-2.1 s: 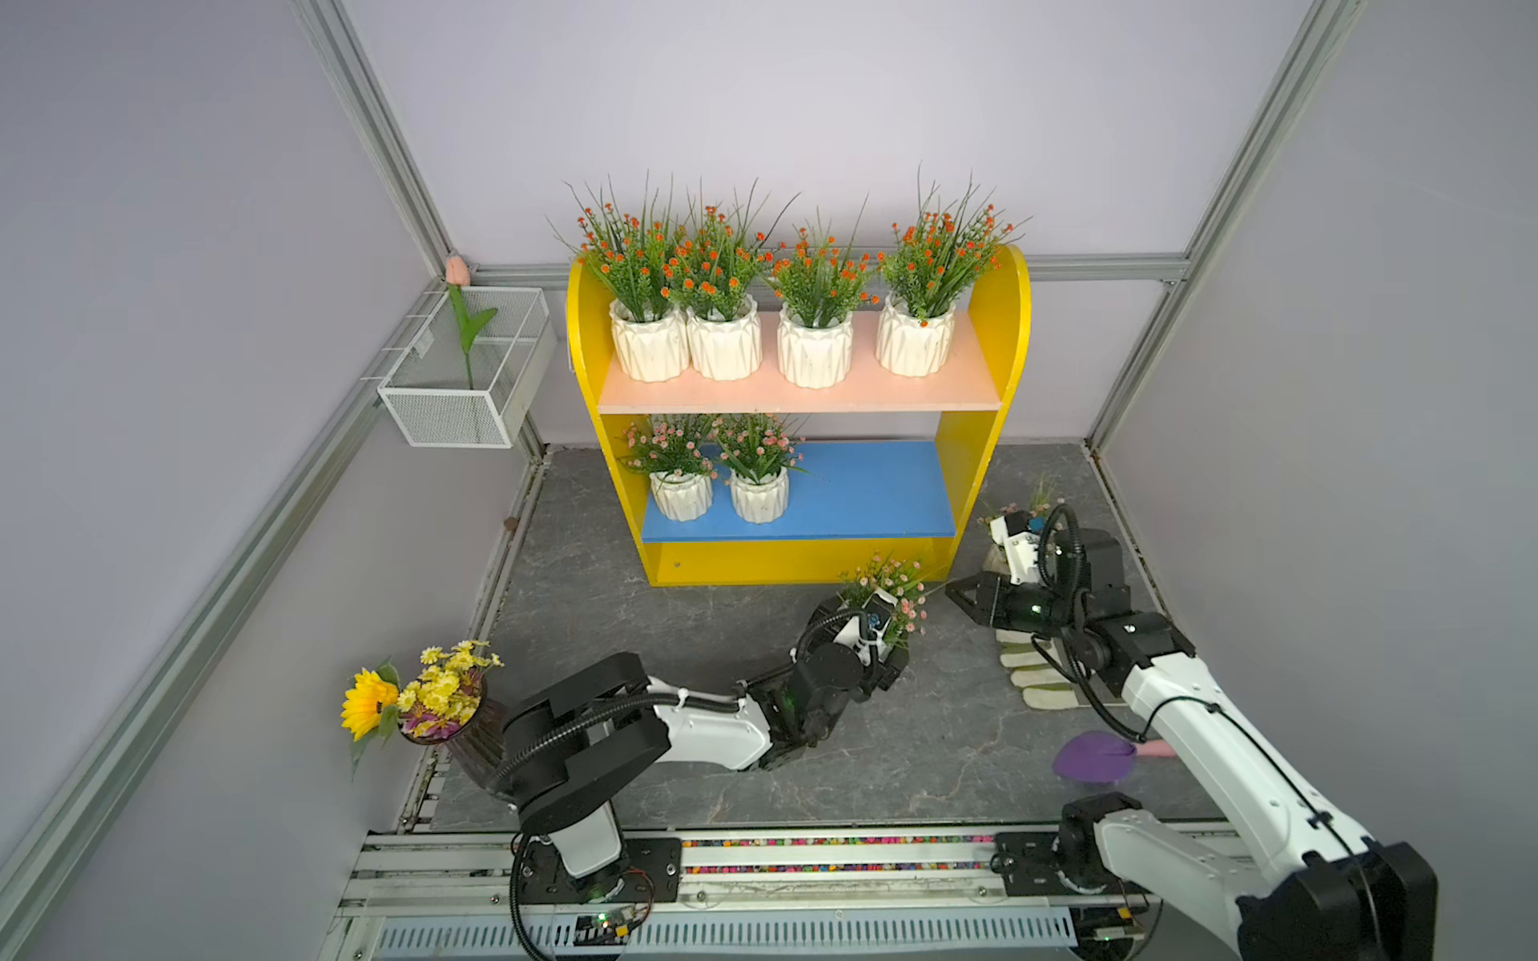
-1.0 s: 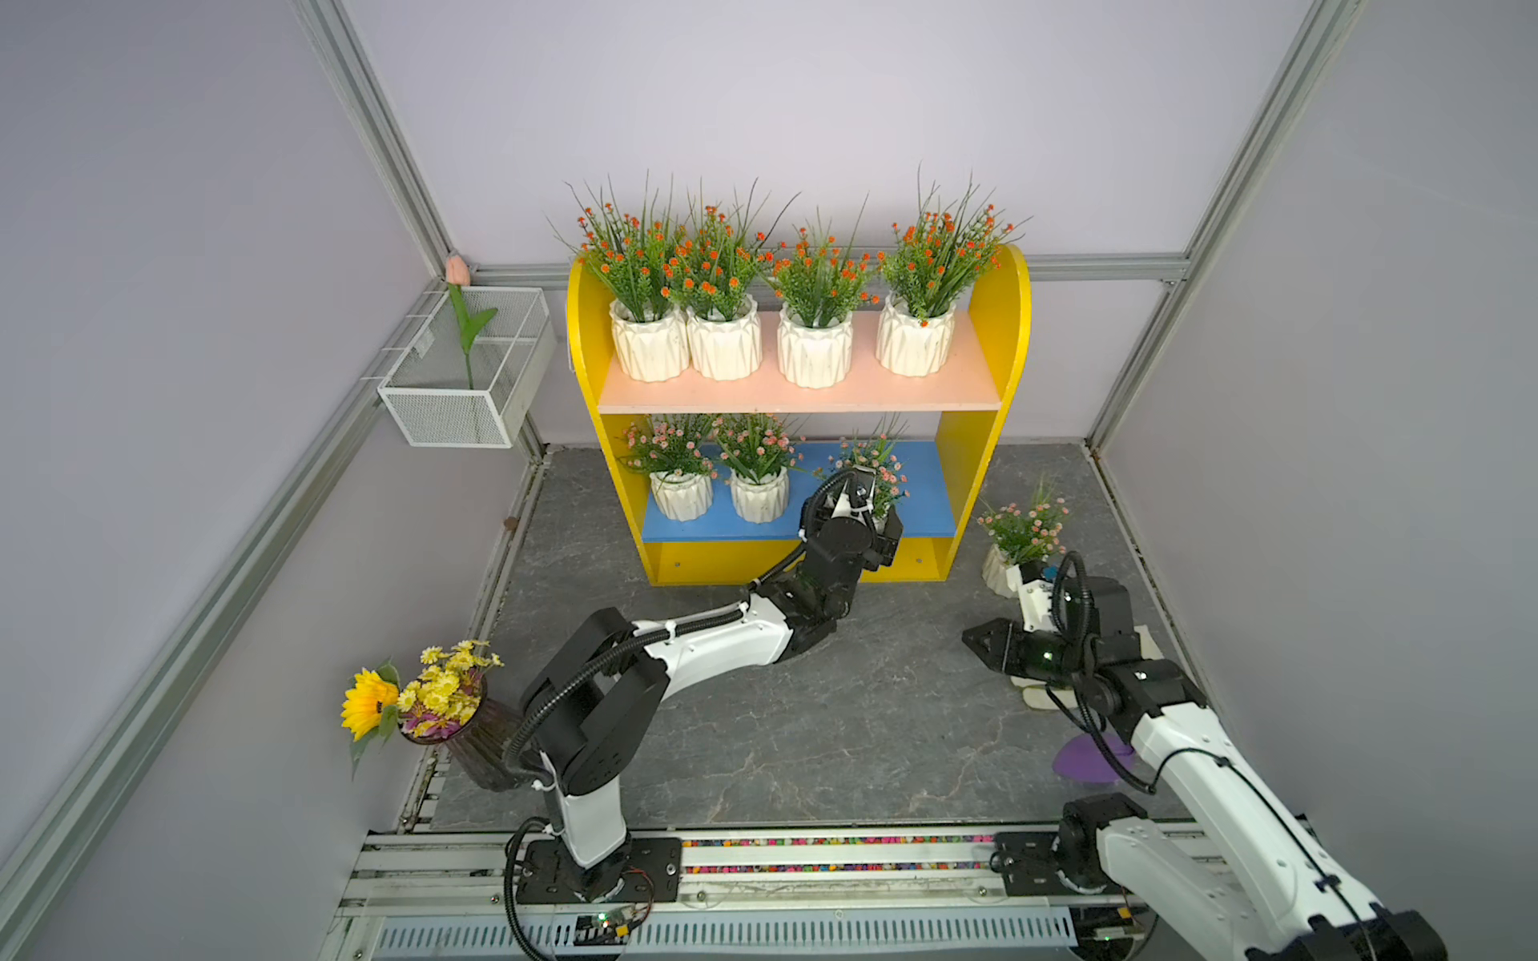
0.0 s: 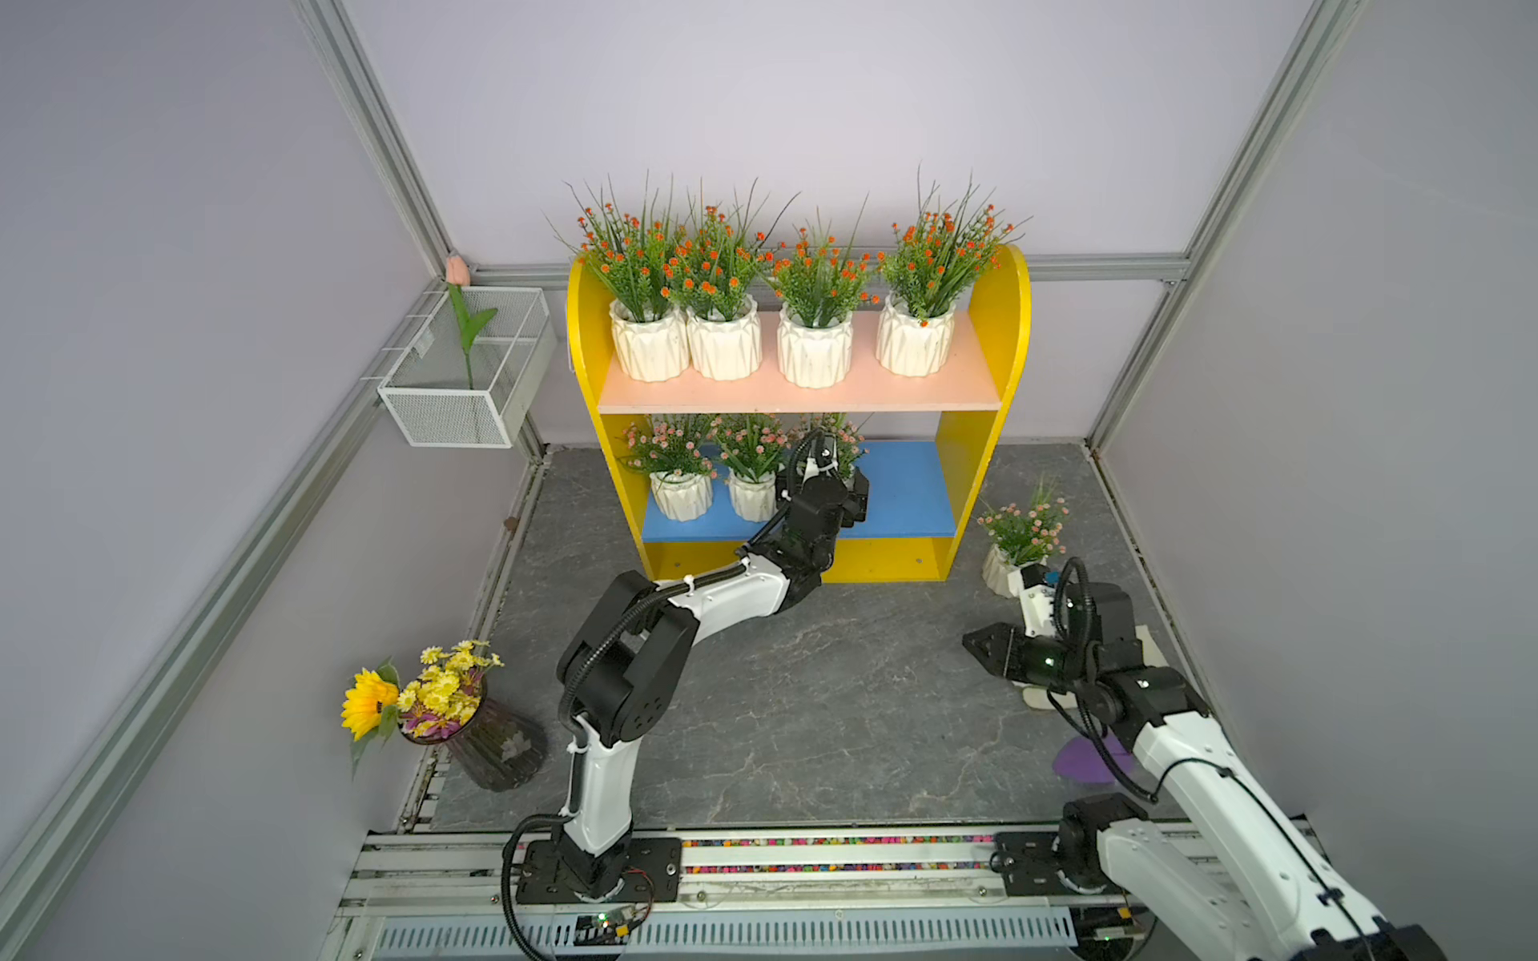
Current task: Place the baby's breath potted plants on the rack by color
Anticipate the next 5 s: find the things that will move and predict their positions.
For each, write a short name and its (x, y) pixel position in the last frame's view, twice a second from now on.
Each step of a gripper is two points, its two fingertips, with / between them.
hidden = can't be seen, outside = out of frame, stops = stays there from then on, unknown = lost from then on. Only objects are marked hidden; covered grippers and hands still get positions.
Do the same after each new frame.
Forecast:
robot's left gripper: (799, 466)/(856, 472) (791, 462)/(847, 465) (790, 462)/(849, 461) (787, 470)/(847, 470) (778, 474)/(839, 475) (781, 472)/(844, 475) (776, 494)/(839, 498) (773, 509)/(825, 511) (770, 540)/(823, 546) (818, 571)/(870, 594) (833, 579)/(884, 606)
robot's right gripper: (963, 640)/(975, 643) (963, 639)/(976, 642) (962, 639)/(977, 642) (961, 639)/(978, 642) (957, 635)/(980, 640) (955, 633)/(981, 639) (953, 633)/(979, 639) (955, 628)/(982, 634) (1006, 588)/(1031, 600) (1065, 576)/(1089, 589) (1062, 567)/(1080, 578)

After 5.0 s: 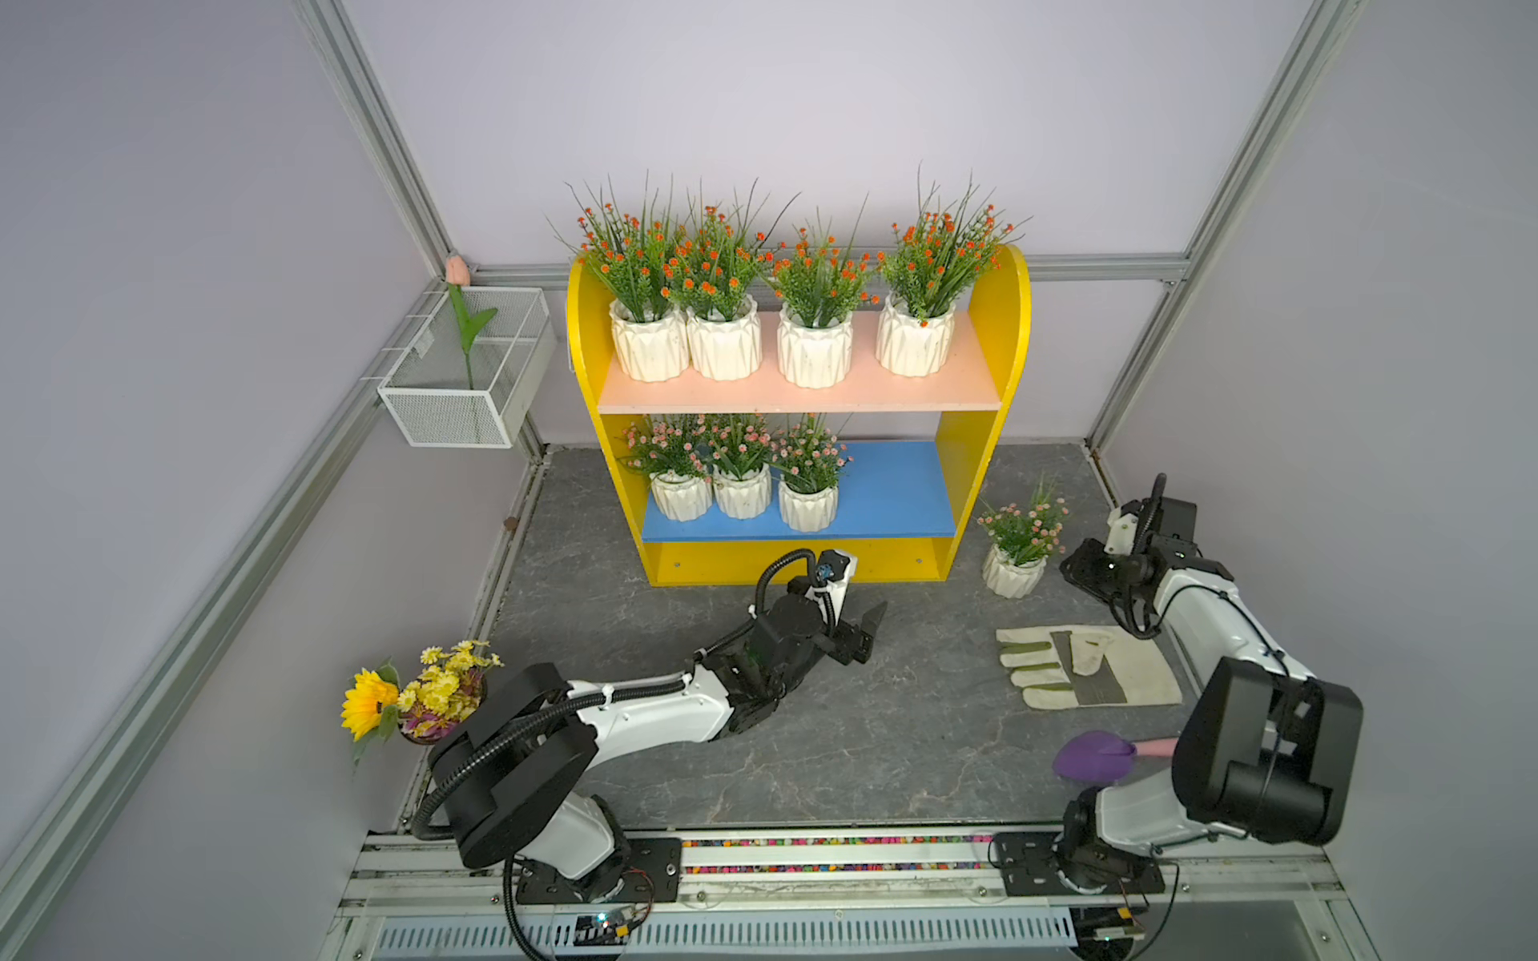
pink baby's breath in white pot: (1019, 548) (1019, 548) (1019, 548) (1014, 548) (1007, 562) (988, 583) (954, 602) (931, 610) stops
robot's left gripper: (834, 579)/(884, 607) (835, 583)/(885, 611) (838, 583)/(888, 611) (837, 581)/(890, 611) (842, 579)/(896, 612) (853, 588)/(905, 624) (873, 600)/(922, 644) (890, 614)/(940, 662) (894, 600)/(947, 644) stops
robot's right gripper: (1062, 566)/(1079, 576) (1044, 557)/(1060, 567) (1031, 556)/(1045, 564) (1036, 554)/(1042, 557) (1031, 569)/(1036, 571) (1012, 589)/(1017, 591) (977, 605)/(982, 606) (945, 609)/(950, 610) stops

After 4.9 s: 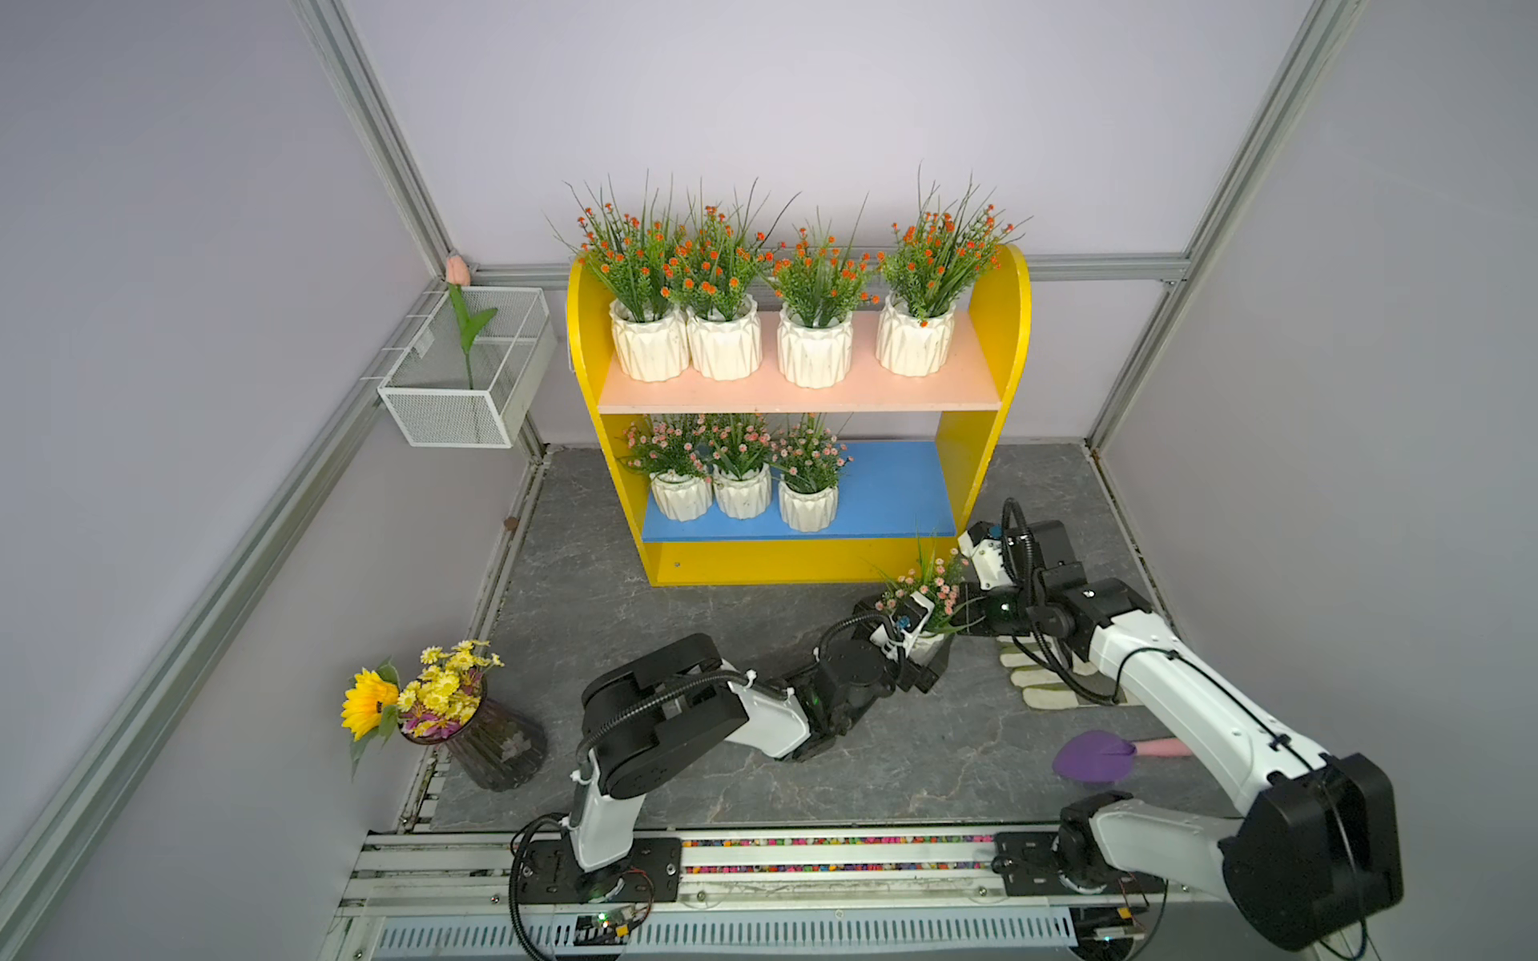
pink baby's breath in white pot: (923, 608) (925, 608) (925, 608) (920, 610) (916, 581) (918, 537) (911, 504) (904, 473) stops
robot's left gripper: (900, 594)/(953, 638) (904, 597)/(954, 638) (903, 595)/(952, 634) (890, 601)/(938, 638) (885, 575)/(935, 610) (887, 540)/(940, 571) (885, 492)/(943, 515) (874, 468)/(930, 484) (876, 456)/(933, 469) stops
robot's right gripper: (937, 611)/(942, 612) (939, 614)/(944, 614) (937, 608)/(945, 608) (960, 583)/(972, 585) (998, 597)/(1012, 601) (994, 610)/(1008, 614) (993, 619)/(1008, 623) stops

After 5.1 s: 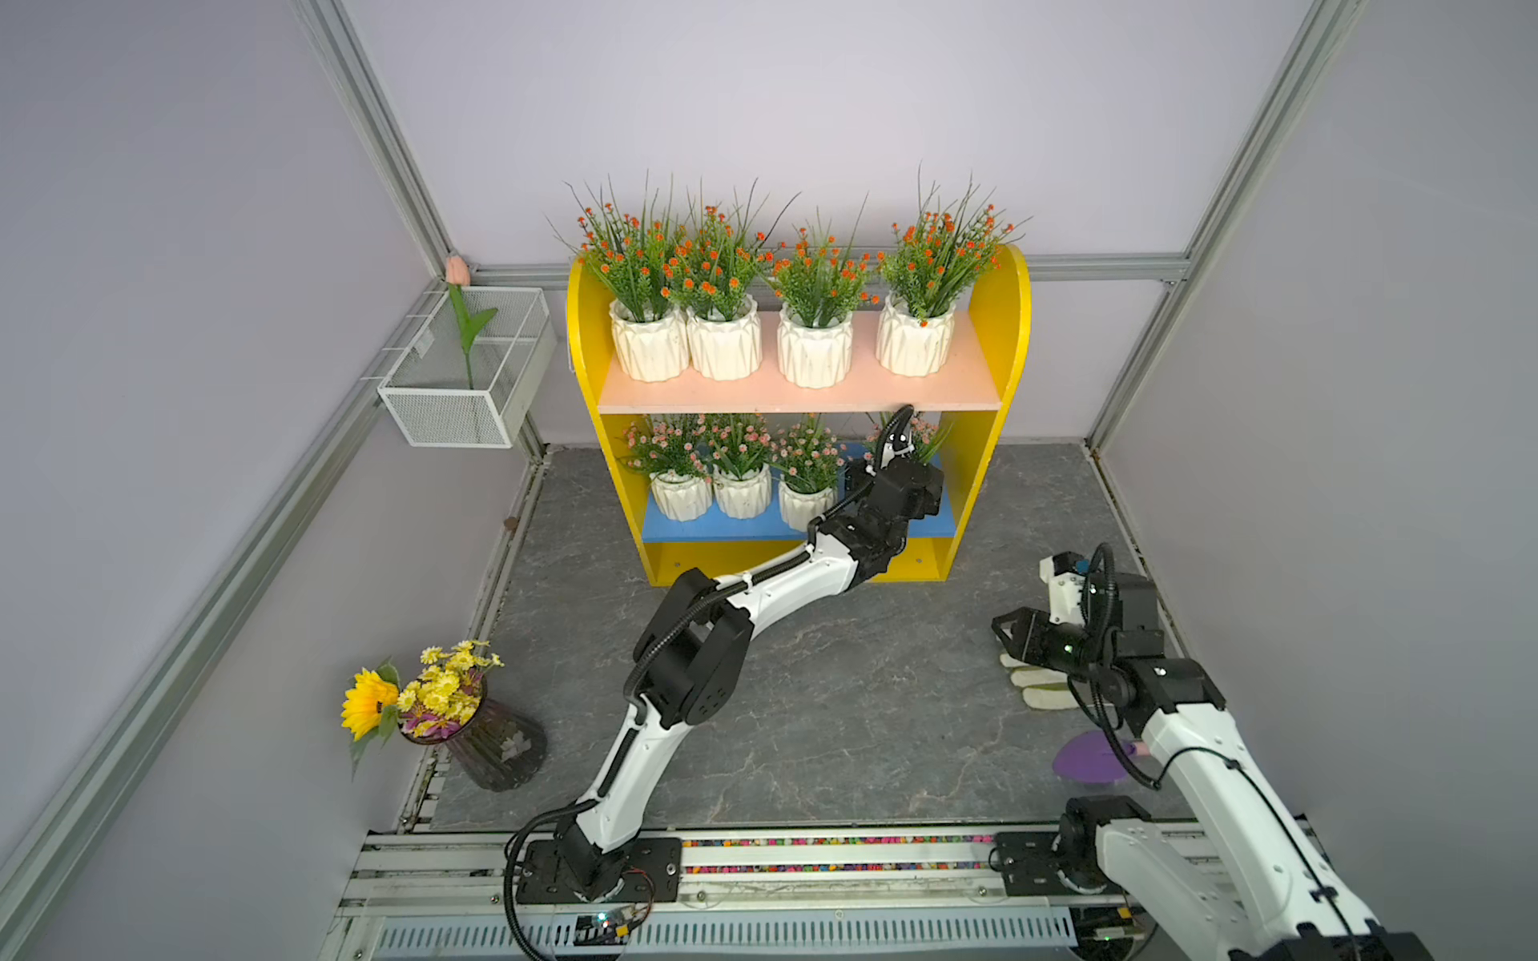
robot's left gripper: (871, 460)/(930, 468) (862, 462)/(923, 468) (866, 461)/(929, 467) (866, 483)/(930, 493) (832, 505)/(898, 517) (728, 504)/(798, 511) (562, 527)/(631, 505) (563, 561)/(625, 540) (563, 574)/(624, 556) (575, 580)/(634, 565) (578, 578)/(637, 565)
robot's right gripper: (993, 623)/(1012, 628) (992, 622)/(1013, 628) (990, 626)/(1015, 633) (990, 628)/(1014, 635) (987, 623)/(1023, 633) (1000, 598)/(1048, 613) (1052, 574)/(1104, 596) (1059, 576)/(1113, 596) (1041, 578)/(1093, 591) (1022, 564)/(1072, 570) (997, 573)/(1048, 572)

